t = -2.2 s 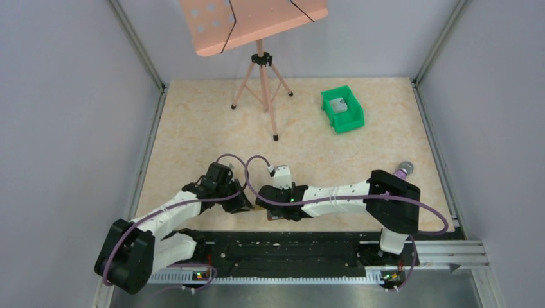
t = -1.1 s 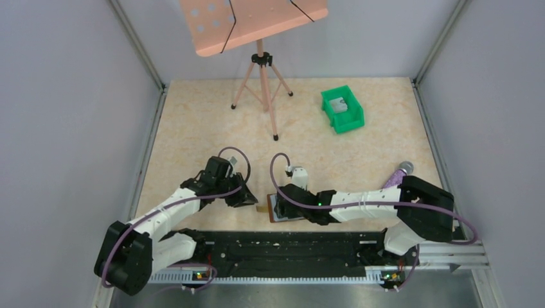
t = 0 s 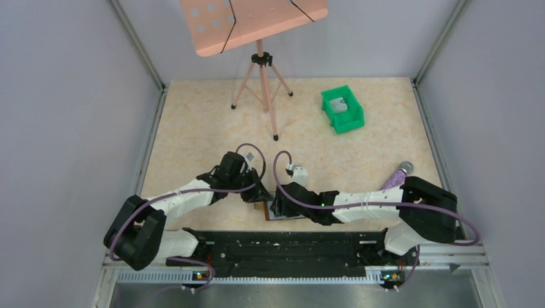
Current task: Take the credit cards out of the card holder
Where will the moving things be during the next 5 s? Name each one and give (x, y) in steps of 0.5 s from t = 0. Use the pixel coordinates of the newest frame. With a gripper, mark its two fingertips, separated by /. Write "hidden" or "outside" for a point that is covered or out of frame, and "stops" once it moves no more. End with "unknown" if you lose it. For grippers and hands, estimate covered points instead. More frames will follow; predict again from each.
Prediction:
robot's left gripper: (271, 198)/(272, 198) (270, 202)/(270, 202) (269, 203)/(269, 203) (270, 204)/(270, 204) (274, 203)/(274, 203) (286, 202)/(287, 202) (285, 200)/(286, 200) (282, 205)/(284, 204) (282, 205)/(285, 204) (287, 207)/(289, 206) (289, 206)/(289, 206)
robot's right gripper: (273, 207)/(284, 206) (275, 208)/(286, 207) (274, 208)/(285, 207) (272, 209)/(285, 209) (274, 209)/(289, 208) (287, 197)/(297, 197) (295, 198)/(301, 197) (294, 200)/(298, 200) (298, 207)/(301, 207) (300, 207)/(303, 208) (305, 208)/(308, 208)

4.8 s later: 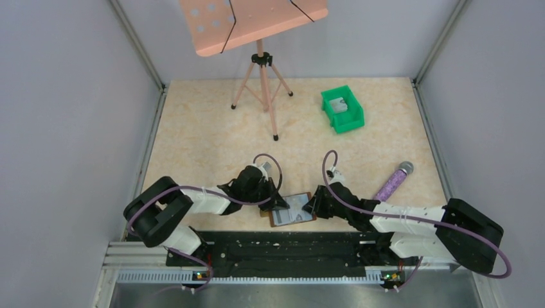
silver credit card: (297, 208) (291, 208) (286, 208) (282, 188) (280, 181) (282, 173) (281, 174) (287, 174) (288, 194) (289, 194) (291, 185)
robot's left gripper: (289, 207)/(289, 207) (285, 206)/(285, 206) (279, 206)/(279, 206) (275, 188)/(275, 188) (272, 181)/(272, 181) (274, 174)/(274, 174) (273, 176)/(273, 176) (270, 189)/(277, 184) (275, 189)/(283, 189) (282, 186)/(282, 186) (280, 177)/(280, 177)
robot's right gripper: (304, 208)/(307, 208) (308, 208)/(311, 208) (307, 206)/(313, 207) (303, 186)/(313, 188) (301, 186)/(308, 189) (291, 184)/(295, 187) (284, 176)/(285, 177) (293, 172)/(293, 172) (293, 197)/(293, 197) (294, 197)/(296, 195) (302, 192)/(303, 192)

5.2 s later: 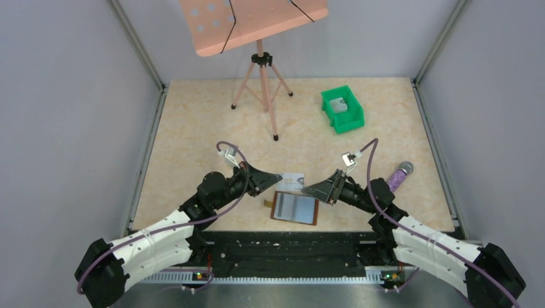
silver credit card: (291, 181) (312, 153) (336, 120) (348, 101) (345, 101) (342, 102) (339, 102) (338, 99) (338, 101) (341, 105) (341, 105)
robot's left gripper: (280, 176)/(280, 176) (279, 176)/(281, 175) (268, 169)/(285, 169) (237, 165)/(262, 171) (231, 162)/(256, 170) (226, 161)/(252, 167) (225, 160)/(250, 166) (221, 159)/(248, 164) (220, 159)/(246, 163) (223, 161)/(248, 164) (234, 176)/(256, 175)
robot's right gripper: (303, 189)/(304, 189) (302, 183)/(302, 183) (338, 128)/(338, 128) (358, 100)/(358, 100) (351, 106)/(351, 106) (349, 104)/(349, 104) (345, 103)/(345, 103) (344, 100)/(344, 100) (343, 97)/(346, 99) (346, 90)/(352, 92) (339, 96)/(346, 99)

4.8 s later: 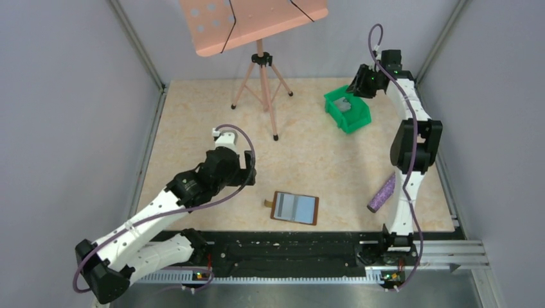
robot's left gripper: (230, 171)/(254, 171) (247, 190)/(263, 185) (257, 203)/(269, 198) (267, 206)/(268, 206) (268, 206)/(268, 206) (263, 207)/(263, 207) (263, 208)/(263, 208) (263, 208)/(263, 208) (262, 208)/(262, 208) stops
robot's right gripper: (346, 92)/(352, 94) (323, 139)/(330, 141) (305, 196)/(311, 197) (304, 205)/(311, 206) (295, 197)/(306, 196) (282, 208)/(298, 206) (277, 209)/(294, 207) (280, 209)/(294, 207) (282, 205)/(297, 204) (287, 203)/(302, 202) (301, 203)/(315, 203)

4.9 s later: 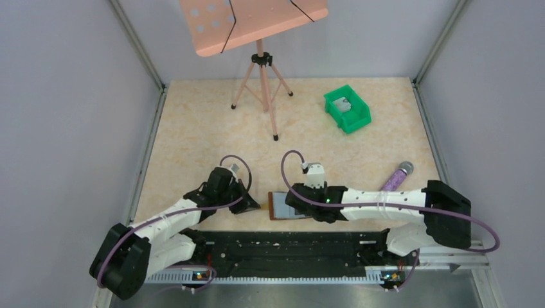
robot's right gripper: (299, 204)/(313, 203) (298, 204)/(312, 204) (292, 205)/(305, 204) (291, 205)/(304, 204) (281, 205)/(294, 204) (271, 208)/(283, 207) (288, 199)/(302, 198) (292, 202)/(306, 201) (290, 204)/(304, 204) (285, 206)/(298, 205) (289, 204)/(303, 203)

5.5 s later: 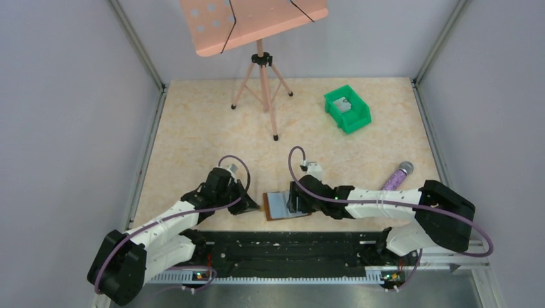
robot's right gripper: (289, 205)/(303, 204) (282, 205)/(295, 204) (282, 205)/(295, 203) (288, 202)/(302, 201) (283, 203)/(297, 201) (274, 206)/(287, 205) (266, 207)/(278, 206) (269, 207)/(280, 206) (288, 198)/(302, 197) (289, 202)/(303, 200) (286, 202)/(299, 201)

